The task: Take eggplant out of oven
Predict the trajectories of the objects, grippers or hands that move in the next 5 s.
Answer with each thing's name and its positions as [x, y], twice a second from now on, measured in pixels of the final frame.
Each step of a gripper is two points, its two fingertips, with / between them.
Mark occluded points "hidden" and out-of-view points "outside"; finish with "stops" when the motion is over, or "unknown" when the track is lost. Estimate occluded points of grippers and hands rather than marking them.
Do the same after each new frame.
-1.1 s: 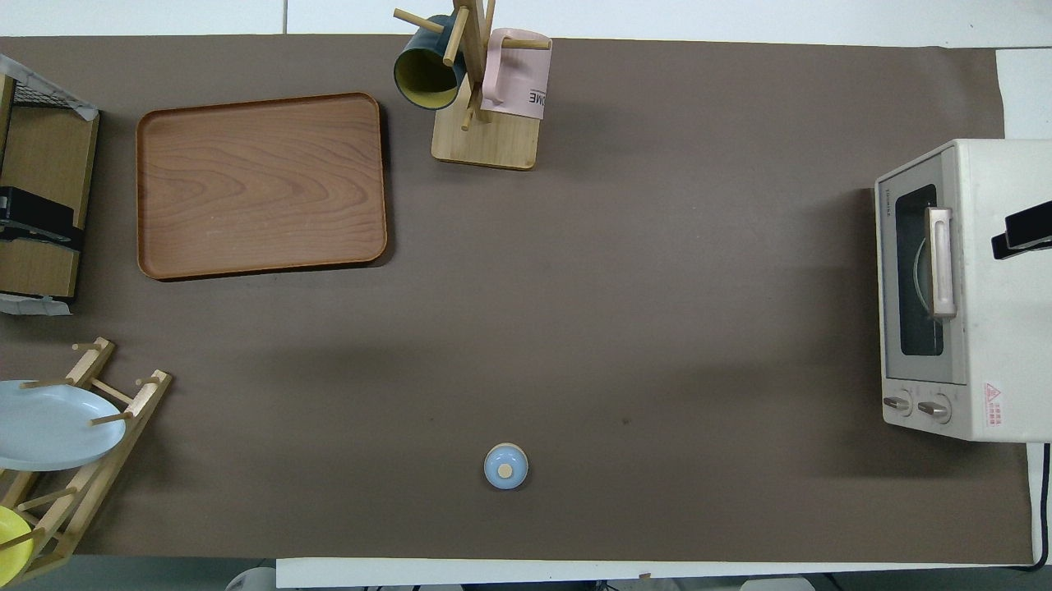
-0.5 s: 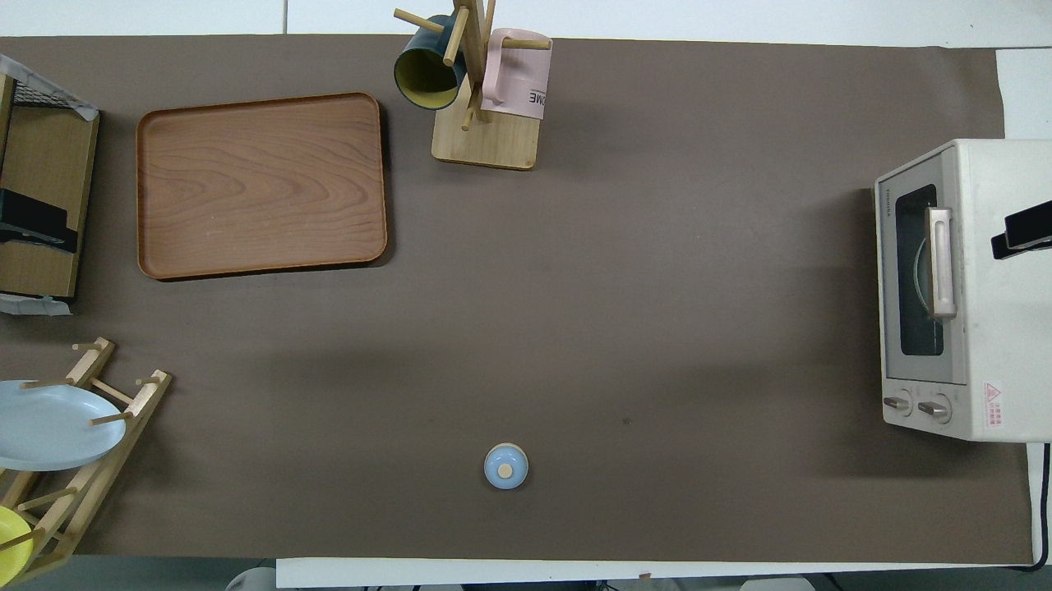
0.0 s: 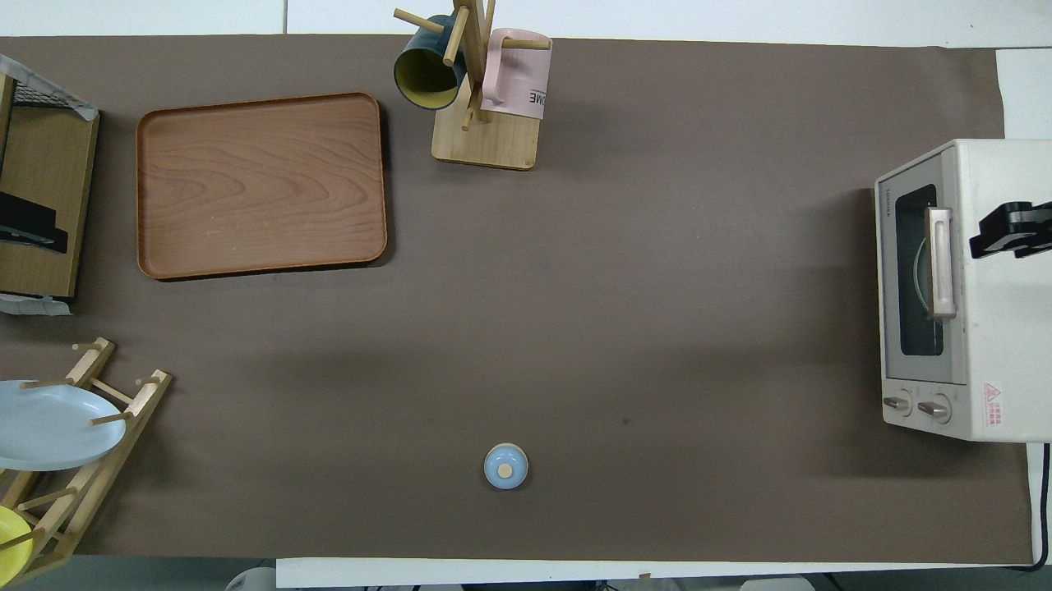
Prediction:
toaster oven door: [920, 268] [920, 268] [920, 268] [906, 268] [868, 269] [835, 277] stops
pale green plate: [973, 273] [973, 273] [973, 273] [973, 273] hidden [929, 274] [924, 274] [924, 274] hidden hidden hidden
robot's right gripper: [1024, 248]/[978, 249] [947, 263]/[946, 263] [947, 267]/[946, 267] [933, 269]/[932, 269] [832, 266]/[832, 266] [773, 259]/[773, 260] [762, 255]/[761, 255] [753, 249]/[739, 249] [856, 265]/[819, 262] [859, 273]/[830, 271] [848, 267]/[846, 268]

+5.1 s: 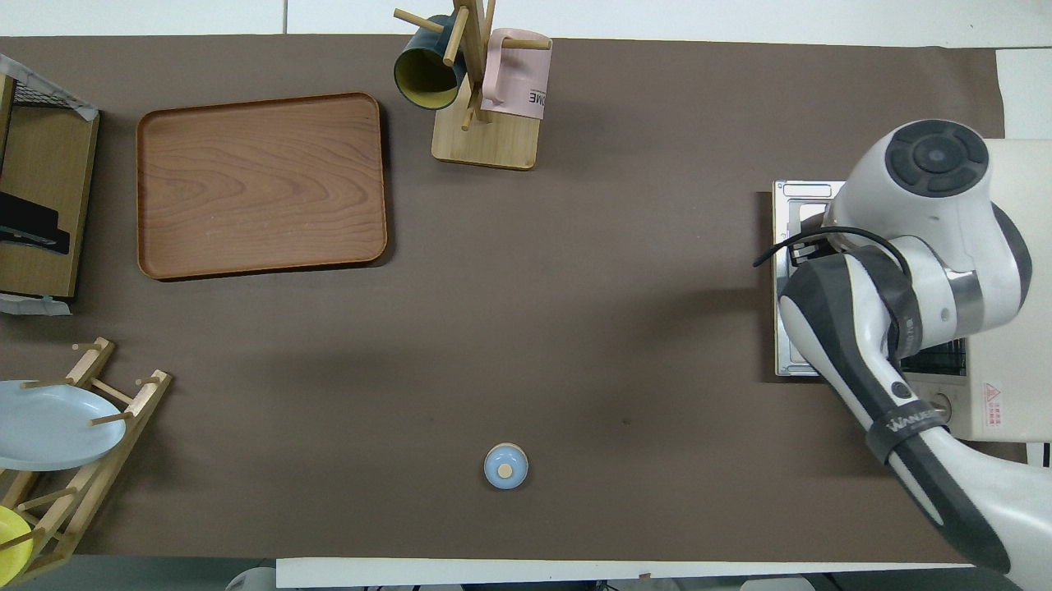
toaster oven door: [828, 279] [828, 279] [828, 279] [828, 279] [828, 279] [828, 279] [828, 279] [828, 279] [832, 277] [874, 271] [914, 268]
dark eggplant: hidden hidden [510, 302] [500, 302] hidden [500, 303] [469, 287] [341, 234] [245, 202] [221, 193] [209, 190]
robot's left gripper: [56, 243]/outside [24, 248]/outside [46, 268]/outside [202, 299]/[128, 298] [434, 276]/[373, 286] [509, 287]/[455, 299] [500, 287]/[476, 295] [330, 211]/[304, 216] [252, 181]/[217, 183] [179, 193]/[102, 199] [85, 228]/outside
robot's right gripper: [833, 263]/[831, 264] [636, 269]/[634, 269] [469, 288]/[468, 288] [468, 276]/[435, 267] [619, 240]/[576, 237] [733, 277]/[721, 276] [763, 285]/[761, 284] [772, 284]/[769, 283] [776, 283]/[773, 283] [840, 274]/[837, 274] [963, 274]/[940, 278]

